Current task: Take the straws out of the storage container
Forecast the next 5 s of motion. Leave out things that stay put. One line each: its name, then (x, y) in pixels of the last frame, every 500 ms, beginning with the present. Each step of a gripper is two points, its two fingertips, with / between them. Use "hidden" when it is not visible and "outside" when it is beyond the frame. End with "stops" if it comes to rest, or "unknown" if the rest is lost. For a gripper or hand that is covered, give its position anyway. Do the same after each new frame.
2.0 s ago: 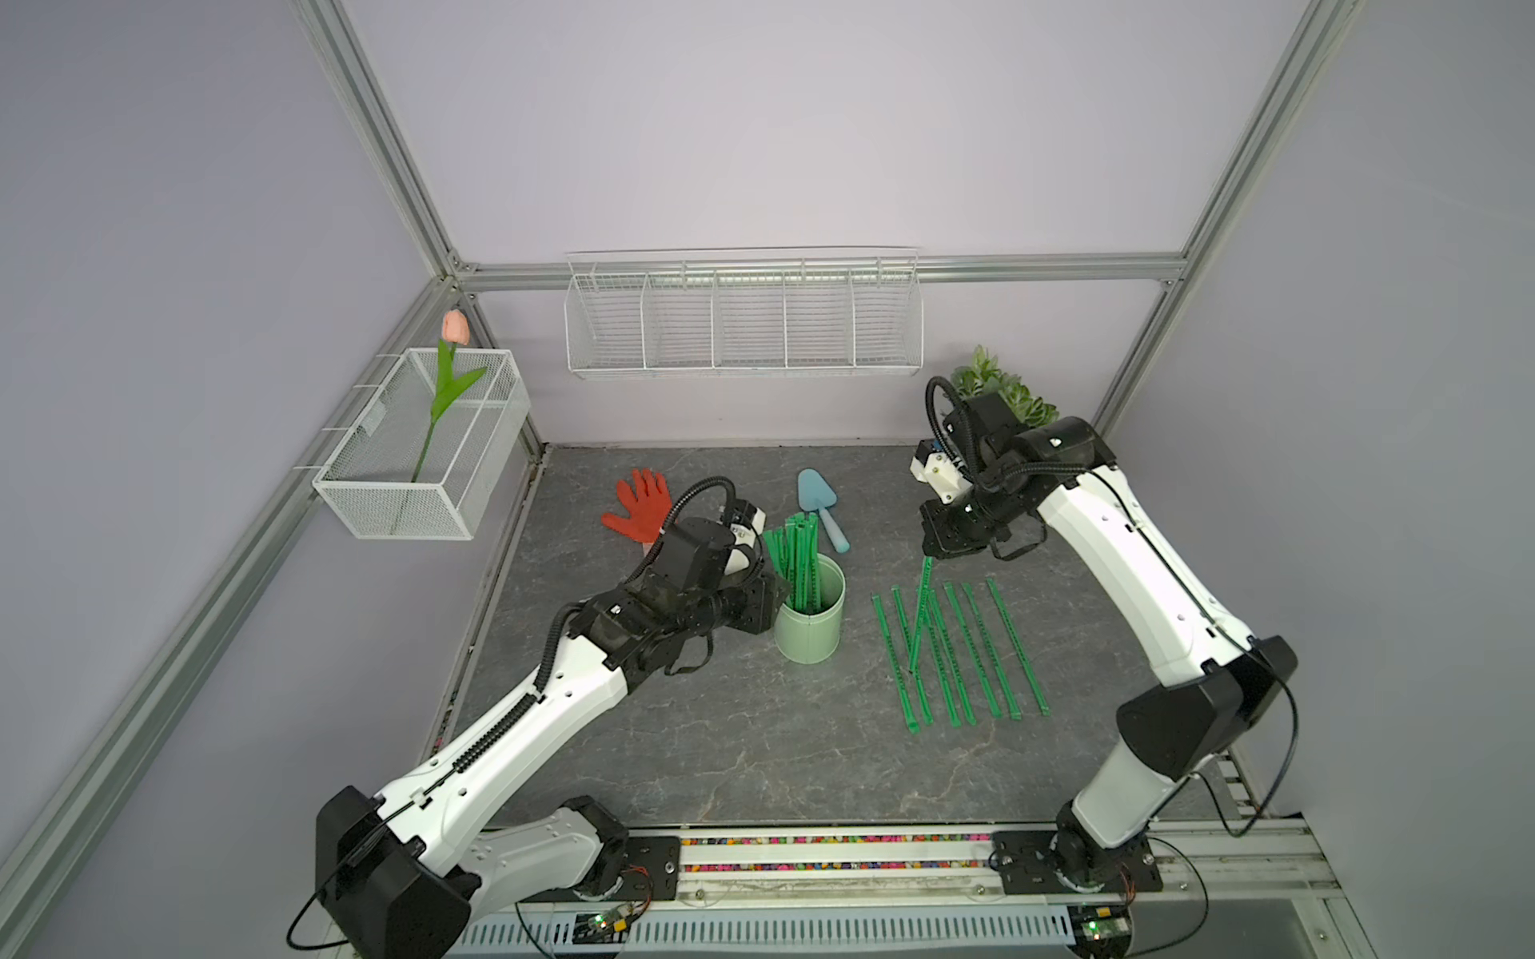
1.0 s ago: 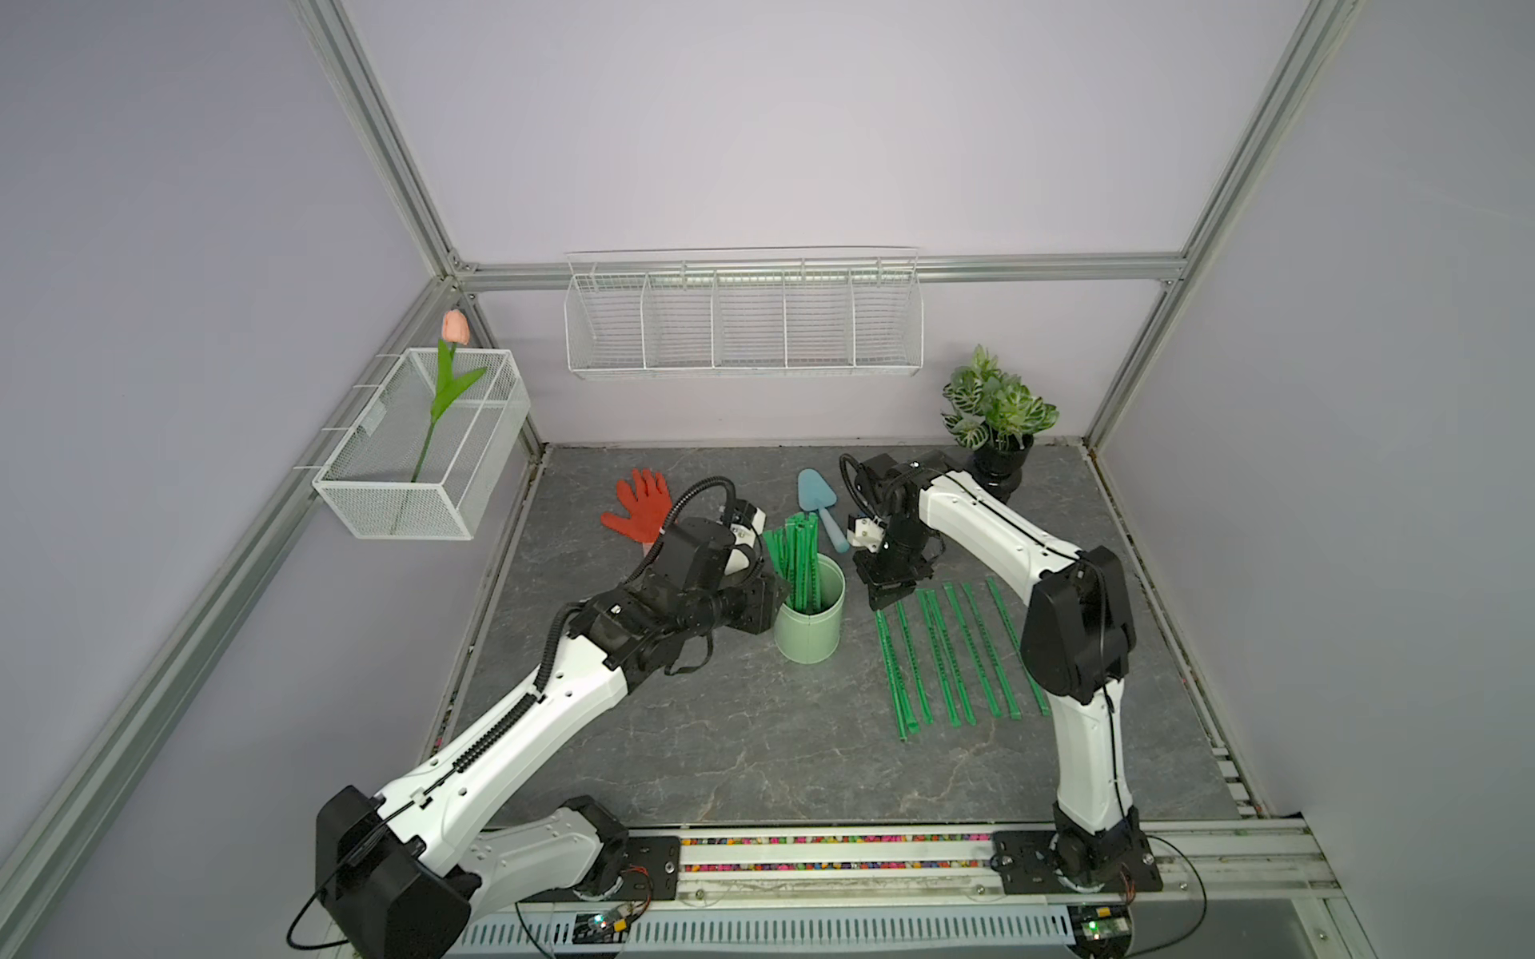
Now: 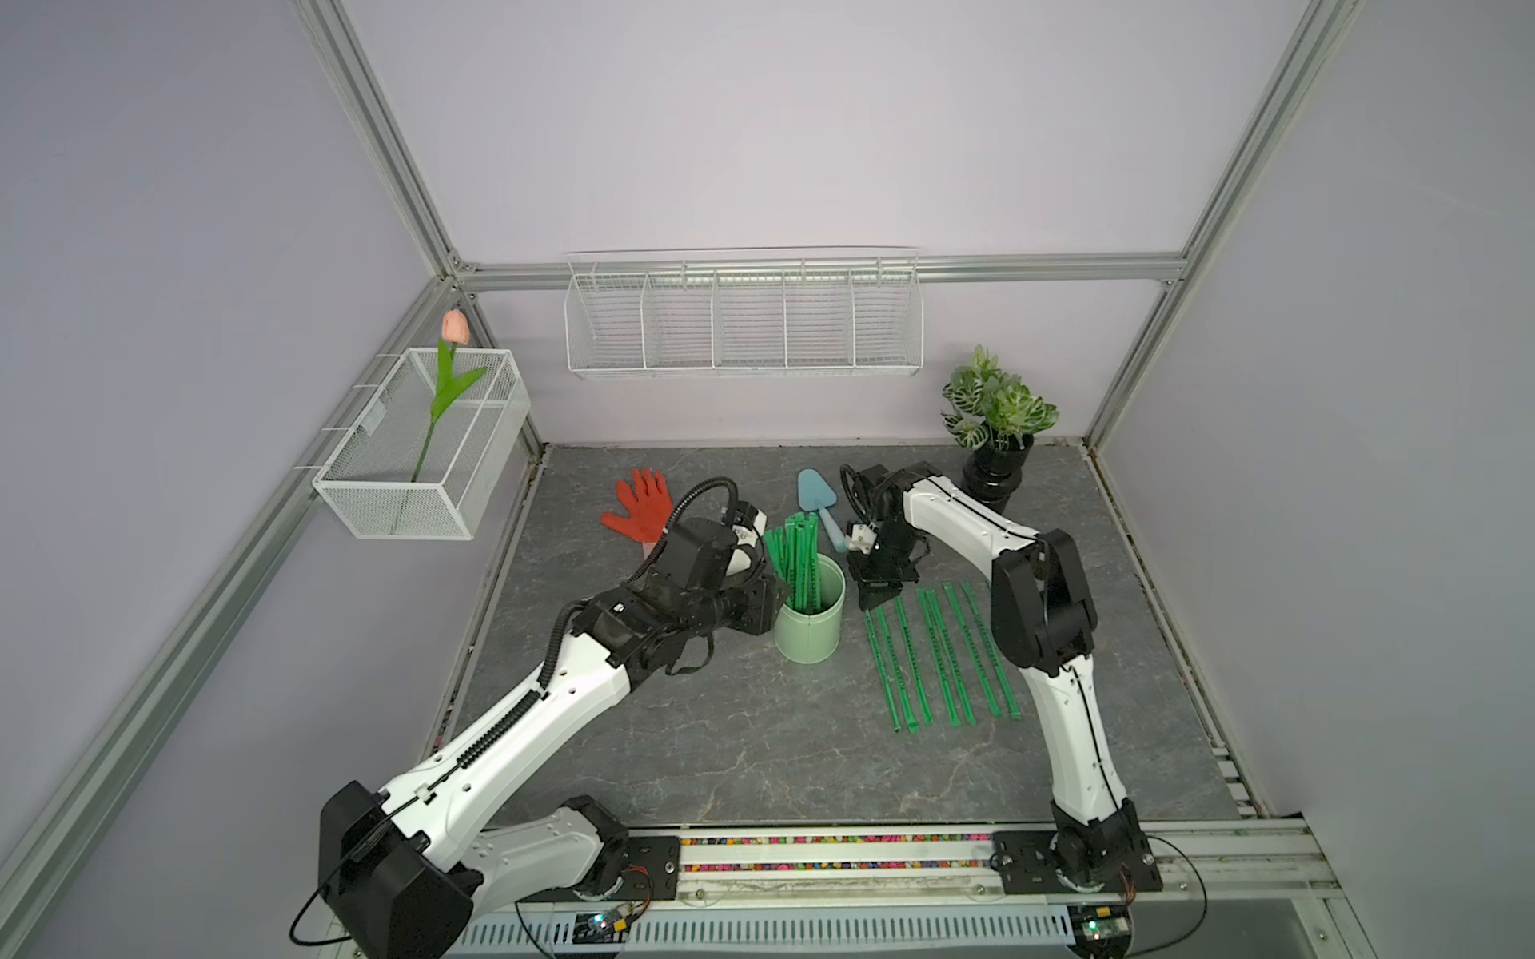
robot's right gripper: (862, 608)/(868, 608) (861, 606)/(870, 606) (857, 541)/(870, 539) (825, 554)/(841, 549) (814, 548)/(830, 542) (814, 553)/(830, 547) (808, 552)/(825, 546) (808, 553)/(819, 550) (810, 552)/(817, 549) (818, 538)/(823, 536) (832, 520)/(834, 519)

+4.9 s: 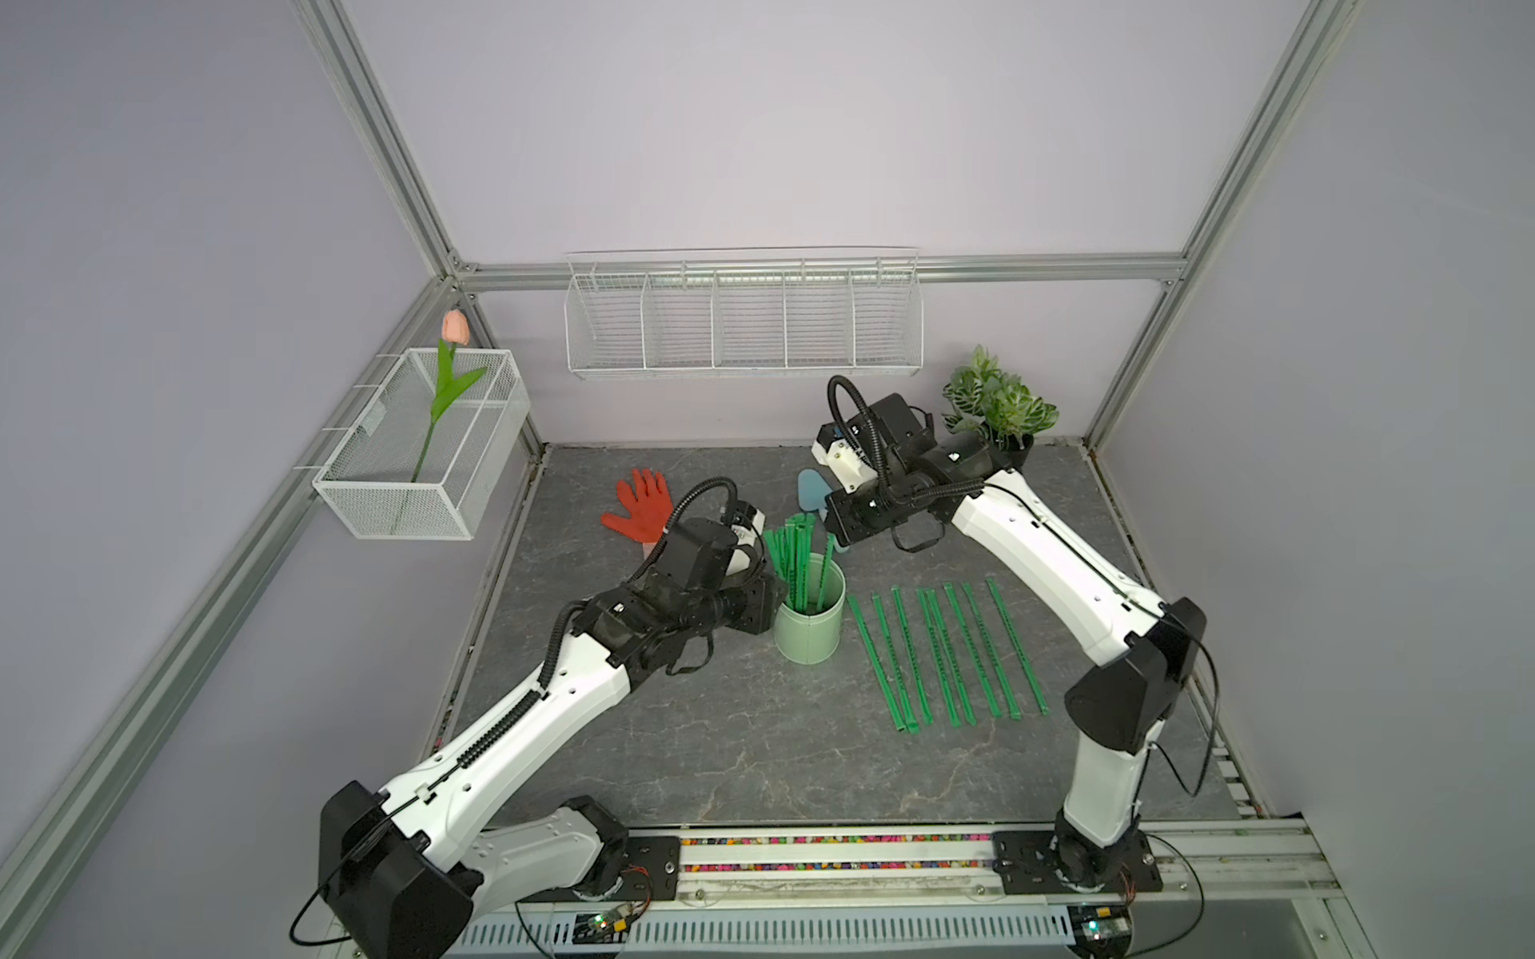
green wrapped straw: (823, 585) (859, 554) (1000, 559) (1070, 628) (1060, 659) stops
robot's right gripper: (827, 526)/(829, 525) (881, 490)/(883, 489) (1014, 506)/(1017, 506) (1064, 569)/(1068, 568) (1048, 601)/(1051, 600) (1038, 601)/(1041, 601) (1033, 603)/(1037, 603) (1028, 605)/(1034, 604) (1020, 606)/(1032, 605) (988, 560)/(1002, 559) (859, 550)/(874, 545)

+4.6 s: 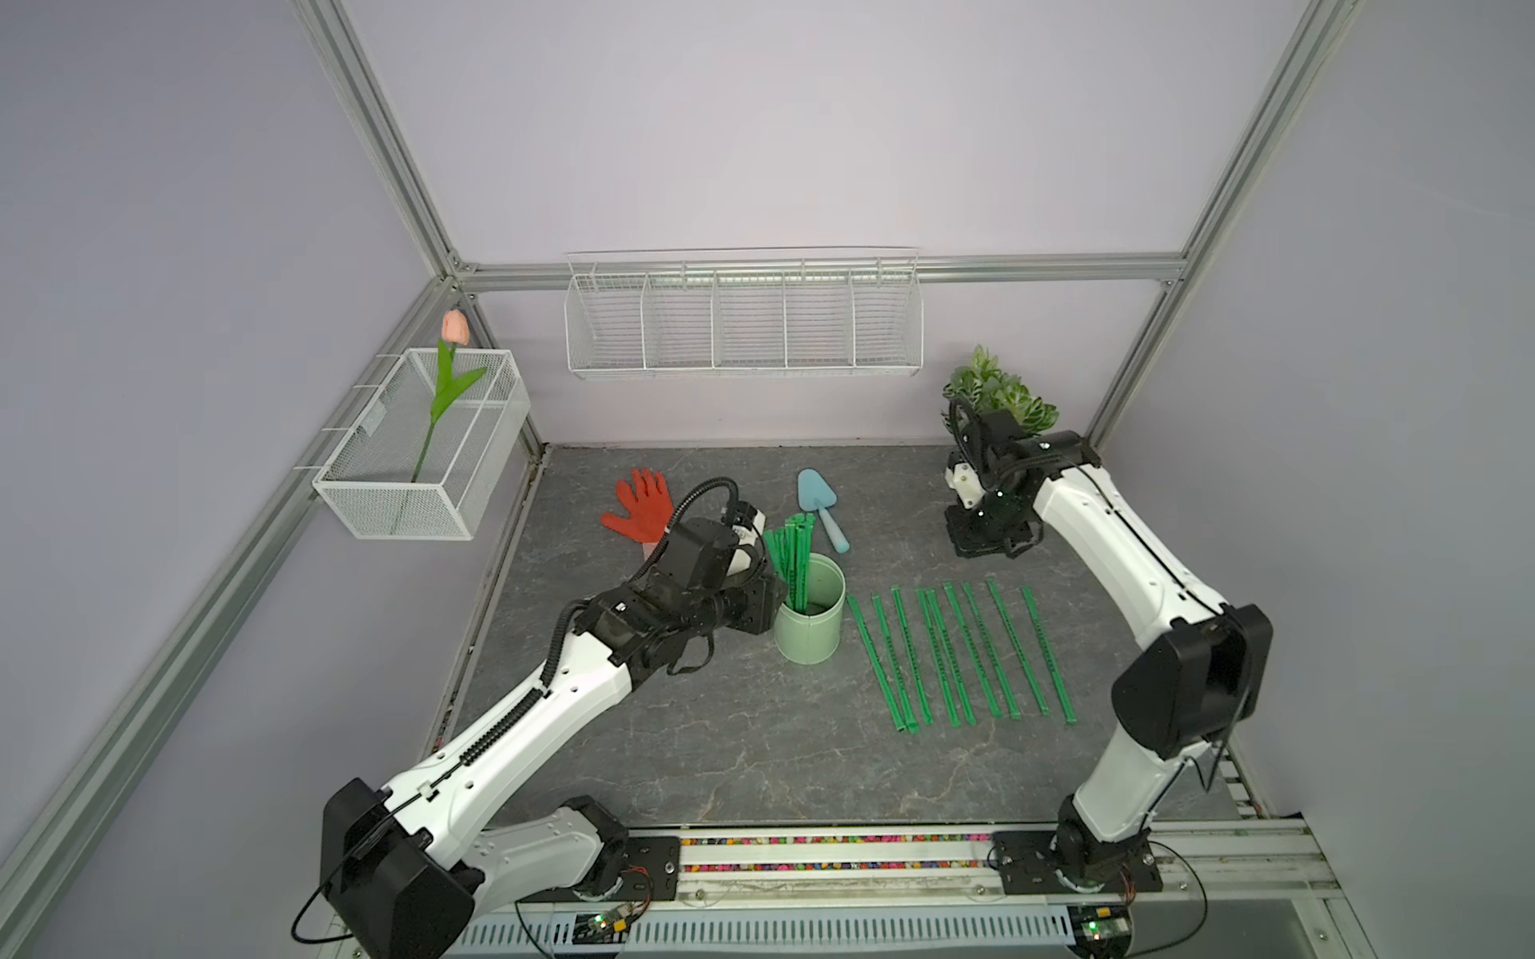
green wrapped straw: (803, 580) (803, 580) (803, 580) (803, 580) (803, 580) (803, 580) (803, 580) (811, 578) (826, 557) (842, 537) (914, 563)
robot's right gripper: (960, 552)/(975, 549) (842, 552)/(858, 547) (808, 559)/(824, 554) (799, 560)/(812, 555) (802, 562)/(809, 559) (804, 570)/(811, 568) (808, 571)/(813, 569) (813, 547)/(818, 545) (815, 544)/(819, 541) (848, 516)/(852, 514) (889, 504)/(893, 502)

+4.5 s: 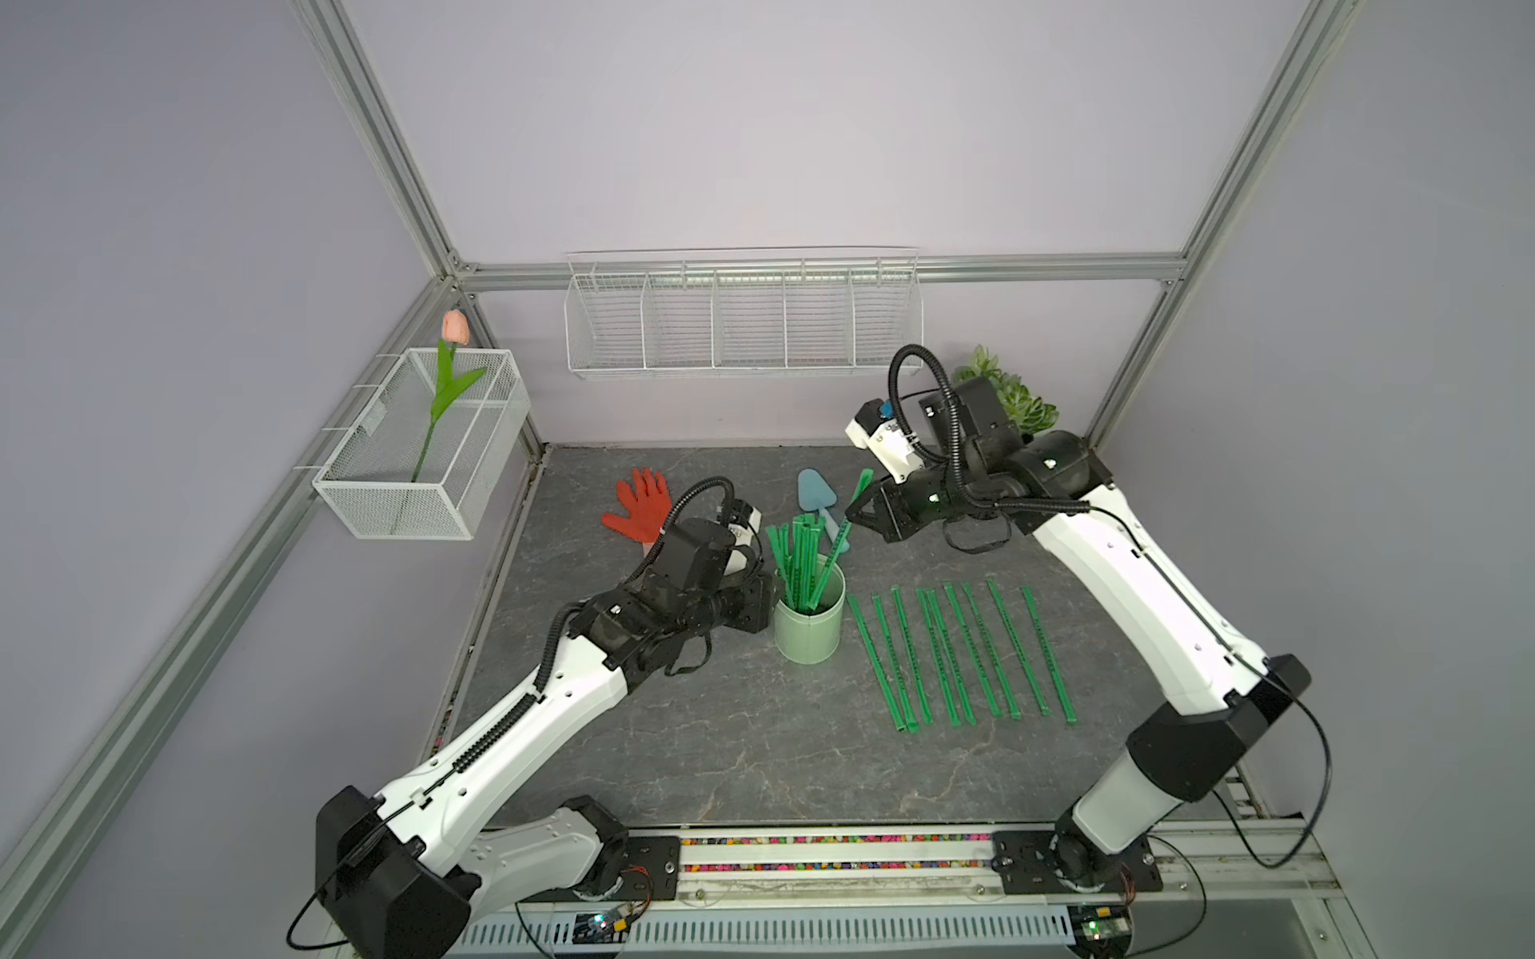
green wrapped straw: (842, 537) (914, 563) (986, 588) (1051, 612) (1080, 627) (1074, 640) stops
robot's right gripper: (848, 516)/(852, 514) (889, 504)/(893, 502) (989, 521)/(995, 519) (1039, 548)/(1044, 547) (1071, 579)/(1077, 579) (1062, 589)/(1067, 589) (1065, 594)/(1070, 594) (1060, 606)/(1067, 605) (1056, 607)/(1064, 606) (1054, 615)/(1065, 614) (998, 563)/(1017, 561)

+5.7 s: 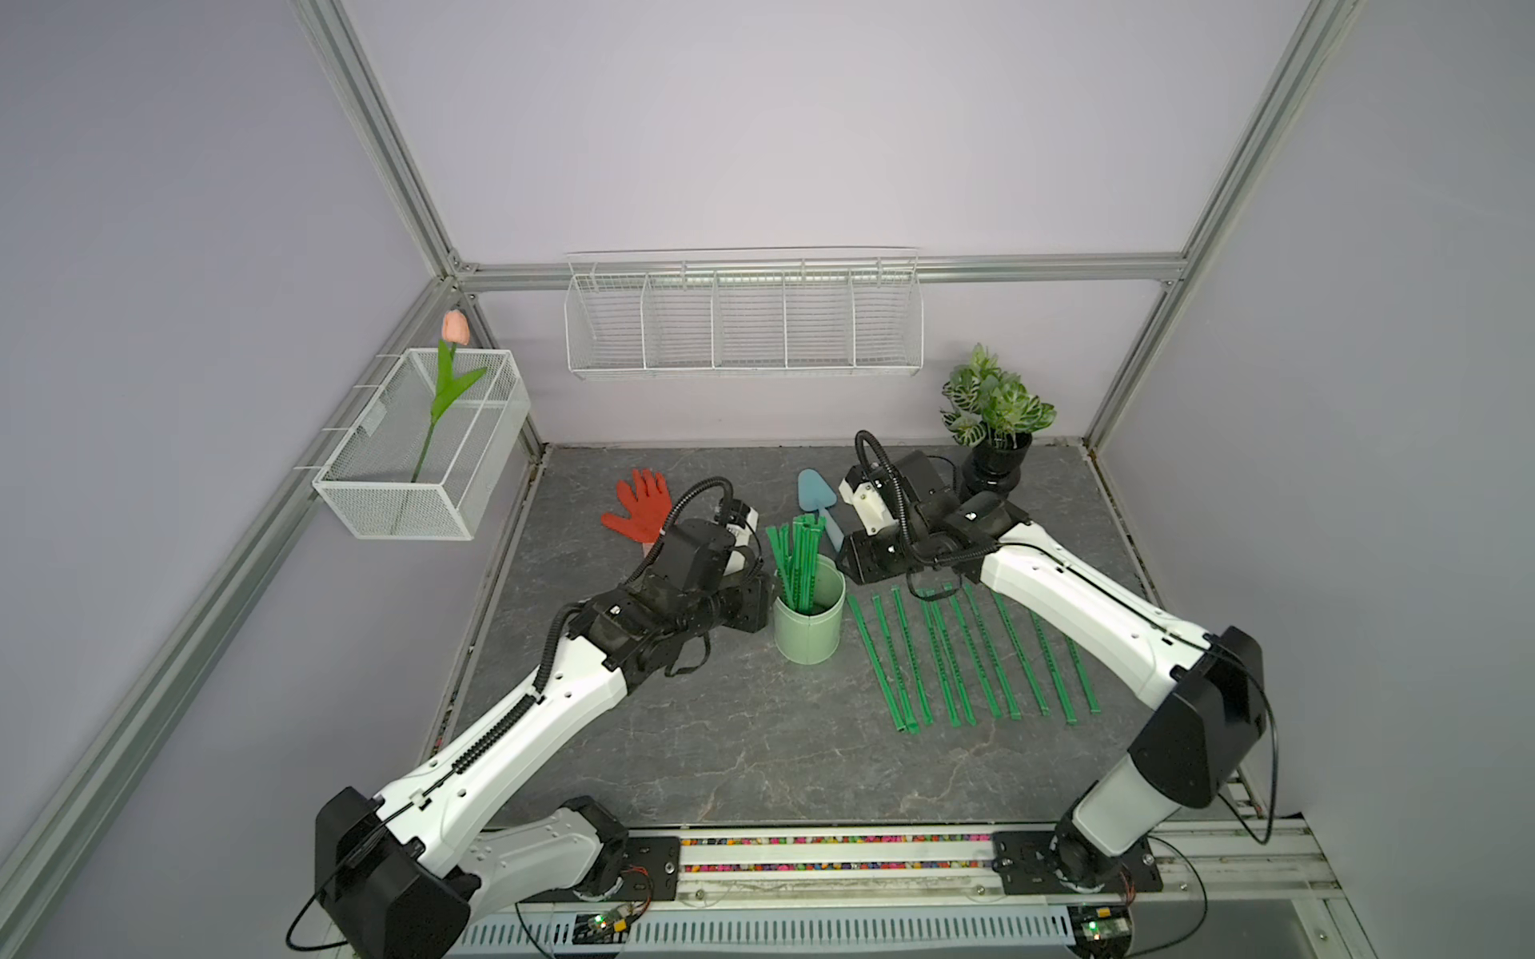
green wrapped straw: (808, 580) (808, 580) (808, 580) (808, 580) (810, 580) (815, 579) (824, 569) (836, 554) (894, 520) (989, 537) (1068, 611)
robot's right gripper: (836, 564)/(854, 559) (811, 559)/(826, 556) (805, 552)/(817, 549) (808, 555)/(815, 553) (811, 563)/(817, 561) (822, 556)/(826, 555) (827, 538)/(831, 537) (841, 523)/(845, 521) (903, 474)/(907, 473) (1001, 500)/(1007, 498) (1062, 560)/(1067, 559)

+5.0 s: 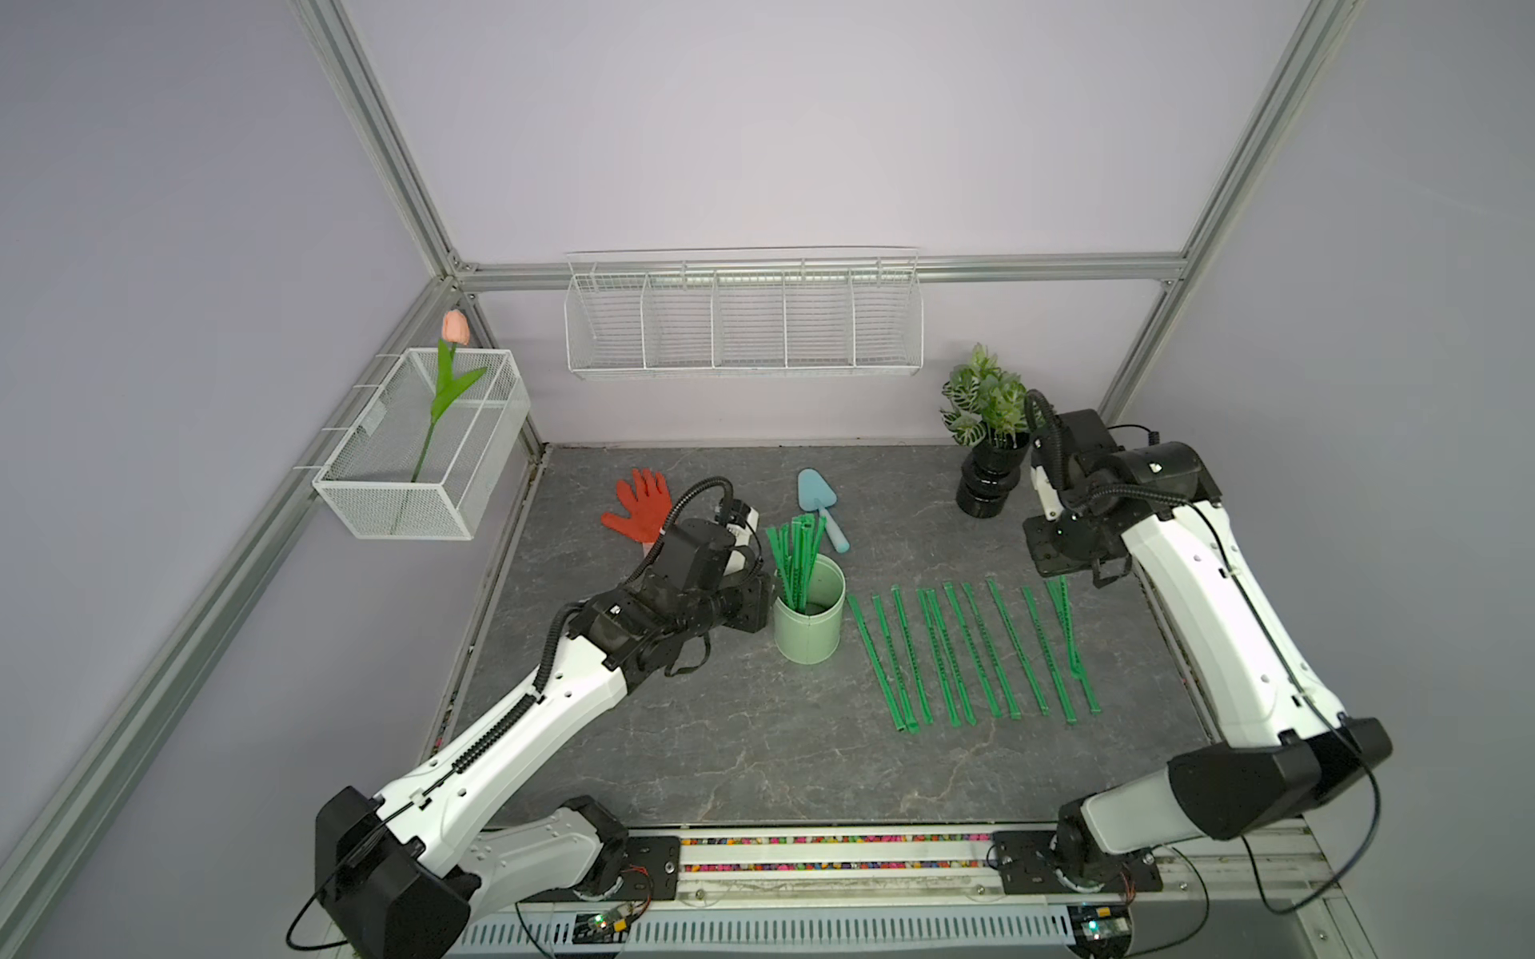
green wrapped straw: (1065, 609) (1108, 640) hidden hidden hidden (1096, 648) stops
robot's right gripper: (1058, 557)/(1063, 556) (1094, 592)/(1098, 591) (1104, 600)/(1109, 599) (1098, 597)/(1104, 597) (1091, 596)/(1098, 595) (1087, 598)/(1098, 597) (1079, 604)/(1094, 604) (1025, 579)/(1087, 585) (1010, 576)/(1069, 579) (1000, 582)/(1058, 585) (996, 583)/(1052, 585)

